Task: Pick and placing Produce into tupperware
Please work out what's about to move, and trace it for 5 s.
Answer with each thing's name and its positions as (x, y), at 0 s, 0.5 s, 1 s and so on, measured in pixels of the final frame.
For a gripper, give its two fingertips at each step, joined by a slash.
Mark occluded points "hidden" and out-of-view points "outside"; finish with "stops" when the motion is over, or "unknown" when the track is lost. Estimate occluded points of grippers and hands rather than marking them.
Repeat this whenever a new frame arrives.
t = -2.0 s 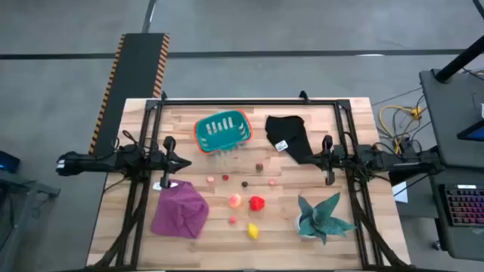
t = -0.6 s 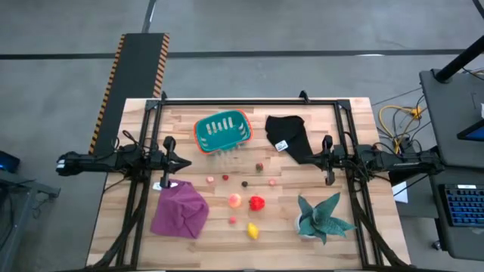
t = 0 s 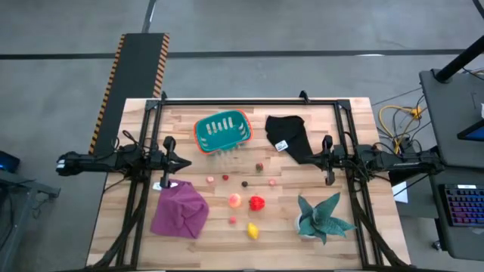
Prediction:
robot's right gripper: (305, 158)/(305, 158) (305, 158)/(305, 158) (305, 158)/(305, 158) (305, 158)/(305, 158) (305, 158)/(305, 158) (305, 157)/(305, 157) (306, 156)/(306, 156) (307, 156)/(307, 147) (293, 155)/(293, 144) (274, 147)/(275, 135) (266, 155)/(265, 141)

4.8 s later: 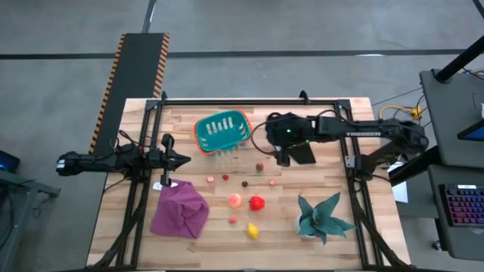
robot's right gripper: (266, 153)/(266, 139) (266, 159)/(264, 144) (270, 173)/(267, 157) (270, 190)/(269, 173) (268, 208)/(271, 192) (262, 230)/(269, 215) (257, 229)/(267, 217) (254, 226)/(265, 215) (252, 234)/(263, 221) (249, 232)/(262, 218) (247, 234)/(260, 220)

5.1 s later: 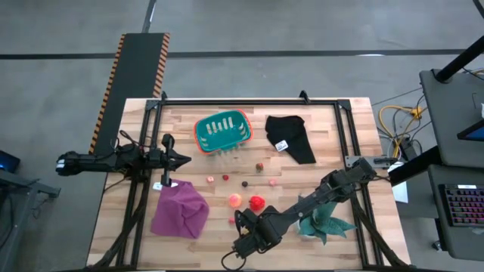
robot's right gripper: (246, 235)/(259, 221) (246, 237)/(259, 223) (246, 236)/(258, 224) (249, 234)/(256, 227) (247, 236)/(254, 229) (233, 234)/(238, 225) (230, 244)/(231, 232) (232, 248)/(232, 236) (223, 222)/(223, 210) (217, 187)/(216, 176) (218, 141)/(218, 131)

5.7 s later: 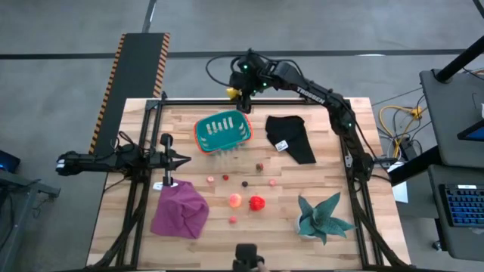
yellow lemon: (233, 93) (231, 97) (230, 109) (230, 119) (234, 126) (236, 128) (234, 130) (232, 133) (230, 135) (229, 132) (228, 136)
robot's right gripper: (231, 100)/(233, 91) (230, 104)/(231, 96) (229, 116)/(230, 108) (230, 126)/(230, 118) (235, 132)/(235, 124) (237, 134)/(237, 126) (238, 136)/(238, 126) (233, 132)/(234, 122) (230, 130)/(230, 118) (257, 138)/(257, 124) (275, 158)/(275, 144)

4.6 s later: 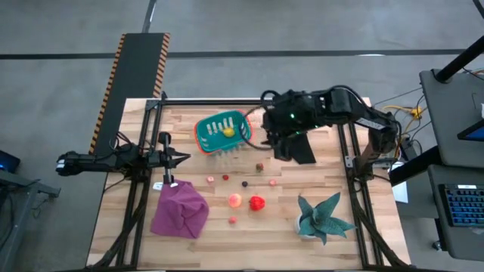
yellow lemon: (228, 131) (228, 138) (231, 142) (228, 137) (230, 135) (232, 135) (237, 139) (232, 138) (237, 138) (236, 136) (234, 135)
robot's right gripper: (262, 143)/(262, 129) (276, 160)/(276, 147) (276, 169)/(277, 158) (275, 175)/(278, 164) (269, 181)/(273, 166) (269, 183)/(273, 169) (270, 184)/(274, 171) (271, 187)/(274, 173) (271, 185)/(274, 175) (273, 183)/(273, 179) (268, 180)/(268, 178)

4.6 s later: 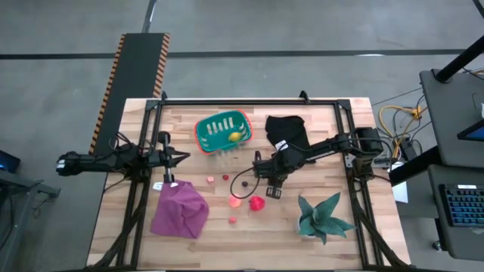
small pink fruit: hidden hidden hidden (227, 152) (226, 136) (225, 120) hidden hidden hidden hidden hidden
robot's right gripper: (272, 182)/(273, 180) (266, 179)/(266, 177) (241, 178)/(240, 175) (228, 172)/(228, 170) (229, 131)/(229, 129) (228, 118)/(228, 116) (228, 119)/(229, 118) (233, 121)/(233, 120) (233, 122)/(235, 120) (233, 126)/(236, 120) (238, 131)/(240, 124)

